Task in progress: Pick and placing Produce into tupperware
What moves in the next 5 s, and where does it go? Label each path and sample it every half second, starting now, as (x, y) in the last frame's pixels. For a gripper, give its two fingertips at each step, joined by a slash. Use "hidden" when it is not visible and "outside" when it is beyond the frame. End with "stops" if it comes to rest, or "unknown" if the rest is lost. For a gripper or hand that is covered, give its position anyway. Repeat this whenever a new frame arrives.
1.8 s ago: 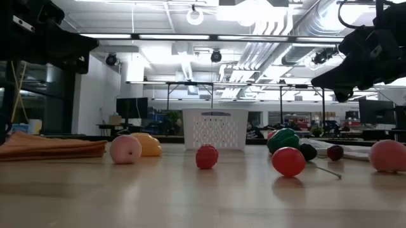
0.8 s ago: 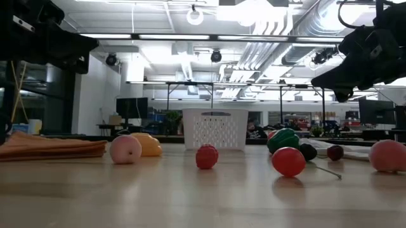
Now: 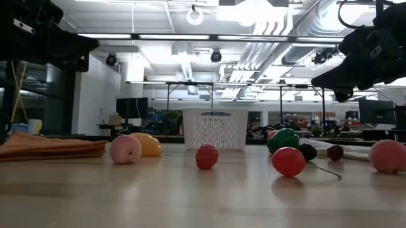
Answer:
robot's left gripper: (98, 43)/(98, 43) (97, 38)/(97, 38) (106, 41)/(106, 41) (107, 44)/(107, 44) (108, 46)/(108, 45) (108, 45)/(108, 45) (108, 47)/(108, 47) (108, 49)/(108, 49) stops
robot's right gripper: (311, 85)/(311, 85) (311, 85)/(311, 85) (308, 70)/(308, 70) (307, 71)/(307, 71) (302, 43)/(302, 43) (286, 37)/(286, 37) (276, 36)/(276, 37) (264, 30)/(273, 35) (274, 33)/(283, 34) (285, 78)/(293, 77) (291, 89)/(299, 87)

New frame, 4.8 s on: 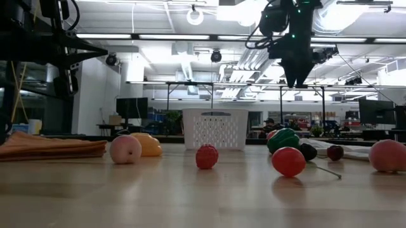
robot's right gripper: (291, 89)/(298, 88) (291, 89)/(299, 87) (278, 87)/(288, 88) (273, 96)/(286, 97) (273, 116)/(284, 115) (279, 134)/(291, 133) (267, 131)/(280, 132) (270, 134)/(283, 135) (267, 140)/(281, 140) stops

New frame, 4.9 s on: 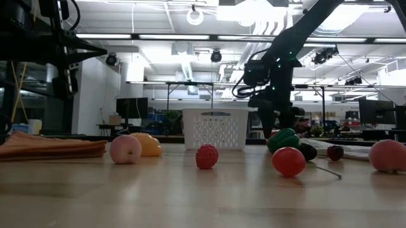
red toy fruit: (276, 138) (276, 138) (277, 138) (278, 138) (278, 133) (266, 110) (252, 84) (237, 57) (233, 15) (229, 13) (225, 10)
robot's right gripper: (266, 139)/(280, 140) (267, 139)/(281, 140) (270, 144)/(284, 144) (270, 144)/(283, 144) (271, 140)/(283, 140) (256, 113)/(267, 115) (244, 87)/(254, 90) (229, 56)/(238, 63) (225, 14)/(233, 24) (224, 1)/(230, 14) outside/(226, 7)

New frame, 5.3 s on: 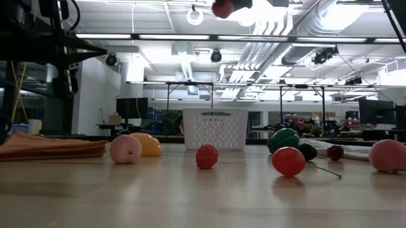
red toy fruit: (223, 8) (219, 36) (216, 63) (217, 91) (218, 108) (216, 117) (214, 125) (210, 130) (206, 135) stops
robot's right gripper: (216, 10)/(221, 20) (211, 40)/(215, 48) (212, 67)/(216, 73) (212, 98)/(216, 102) (209, 112)/(215, 115) (205, 115)/(212, 118) (207, 126)/(213, 129) (205, 125)/(213, 129) (205, 125)/(214, 129) (207, 117)/(215, 122) (201, 90)/(208, 97)

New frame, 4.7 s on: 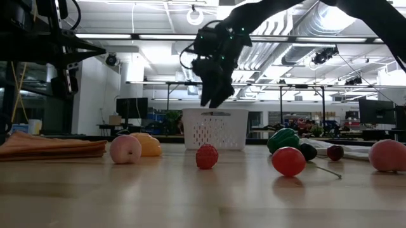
robot's right gripper: (202, 106)/(209, 111) (203, 81)/(209, 89) (209, 65)/(215, 74) (218, 27)/(223, 39) (239, 0)/(245, 12) outside outside (290, 4)/(296, 18) (302, 51)/(309, 65) (304, 80)/(311, 92) (293, 88)/(298, 98)

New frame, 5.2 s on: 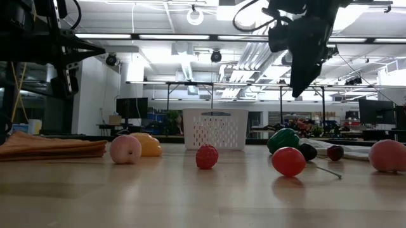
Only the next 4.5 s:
robot's right gripper: (292, 90)/(294, 98) (290, 92)/(287, 99) (297, 92)/(289, 101) (289, 96)/(279, 104) (282, 112)/(271, 117) (290, 128)/(279, 132) (279, 129)/(269, 132) (292, 146)/(281, 147) stops

